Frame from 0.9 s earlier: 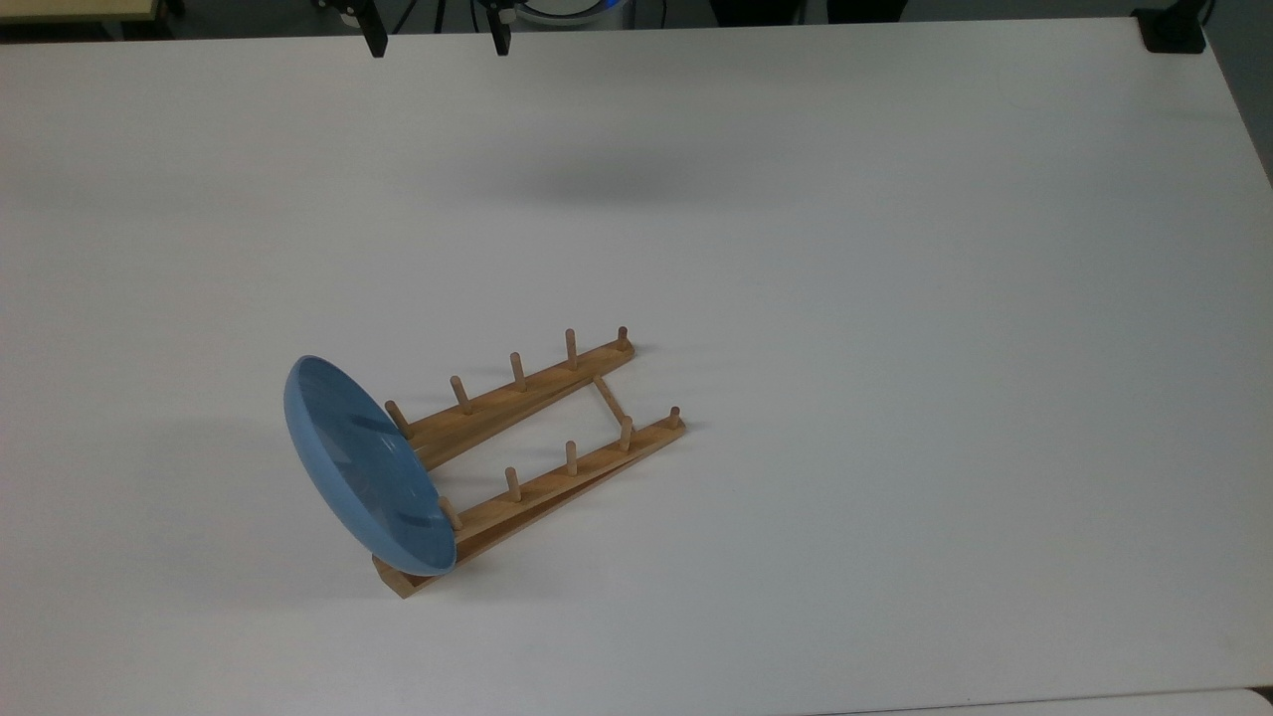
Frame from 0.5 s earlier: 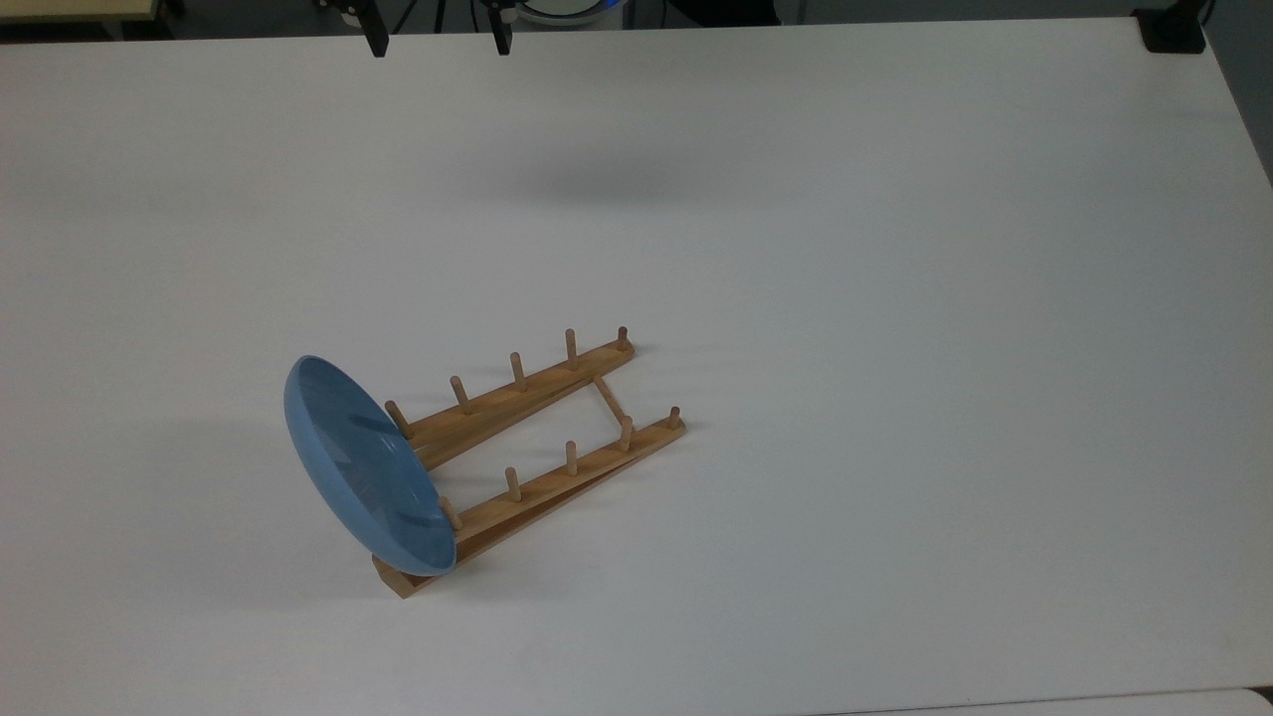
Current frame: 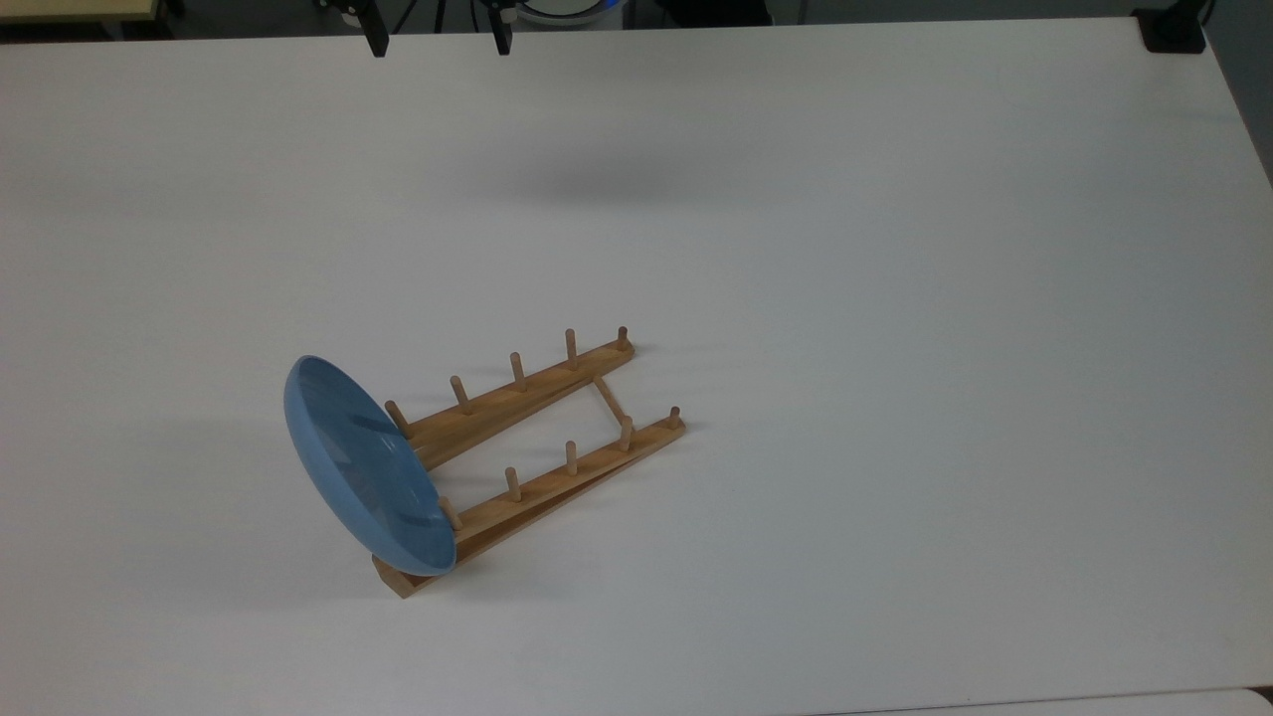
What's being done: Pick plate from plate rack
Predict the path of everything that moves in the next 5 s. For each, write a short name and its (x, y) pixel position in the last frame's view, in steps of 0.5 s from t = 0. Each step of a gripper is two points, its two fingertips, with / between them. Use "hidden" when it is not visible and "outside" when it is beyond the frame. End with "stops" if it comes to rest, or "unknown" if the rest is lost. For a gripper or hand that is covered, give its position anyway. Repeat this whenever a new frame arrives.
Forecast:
blue plate: (370, 465) (370, 465) (370, 465) (370, 465) (370, 465) (370, 465) (370, 465) (370, 466) (374, 472) (360, 470) (366, 349)
wooden plate rack: (505, 461) (505, 461) (505, 461) (505, 461) (505, 461) (505, 461) (505, 461) (506, 462) (512, 463) (525, 483) (529, 489)
gripper: (388, 53)/(500, 51) (388, 53)/(500, 51) (388, 53)/(500, 51) (365, 58)/(479, 45) (302, 68)/(418, 57) (222, 225)/(345, 227) (197, 336)/(318, 348) (252, 395)/(347, 405) (275, 405)/(317, 410) (281, 402)/(292, 404) (274, 287)/(284, 288)

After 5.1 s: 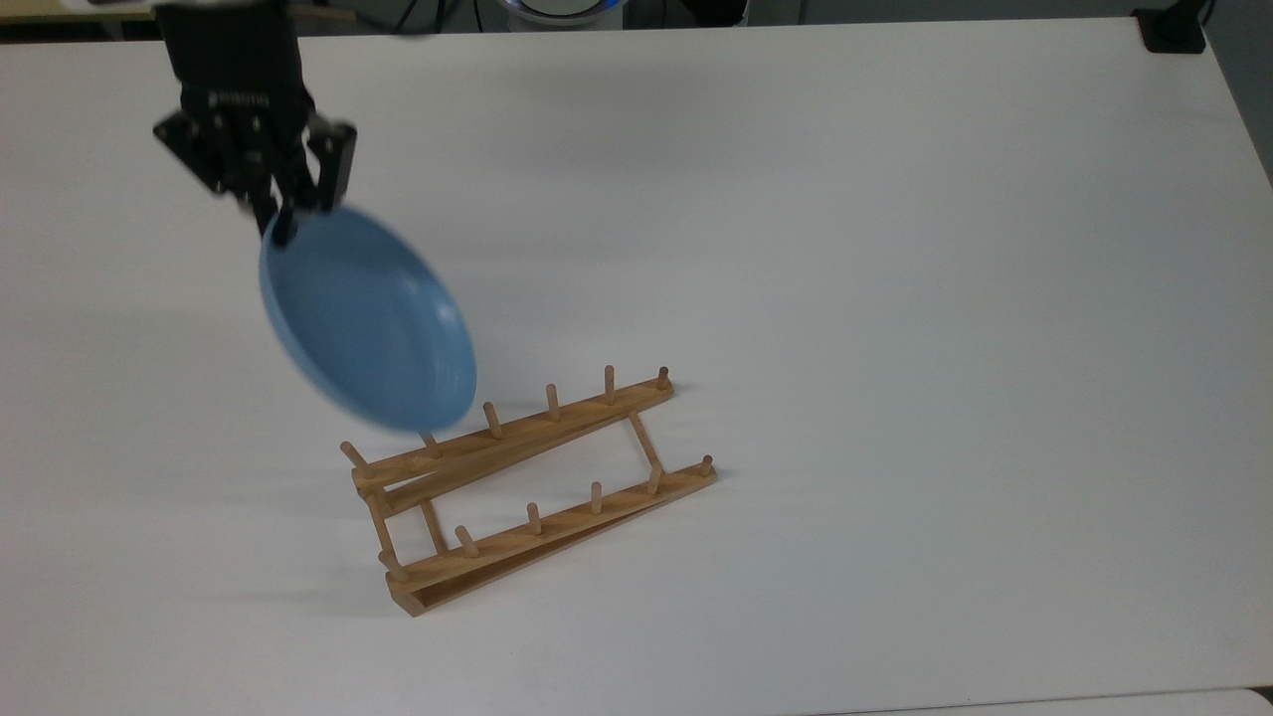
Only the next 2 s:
blue plate: (368, 318) (417, 186) (441, 167) (451, 191) (456, 198)
gripper: (278, 250)/(288, 251) (329, 139)/(338, 137) (359, 163)/(366, 161) (364, 195)/(384, 189) (315, 196)/(395, 172)

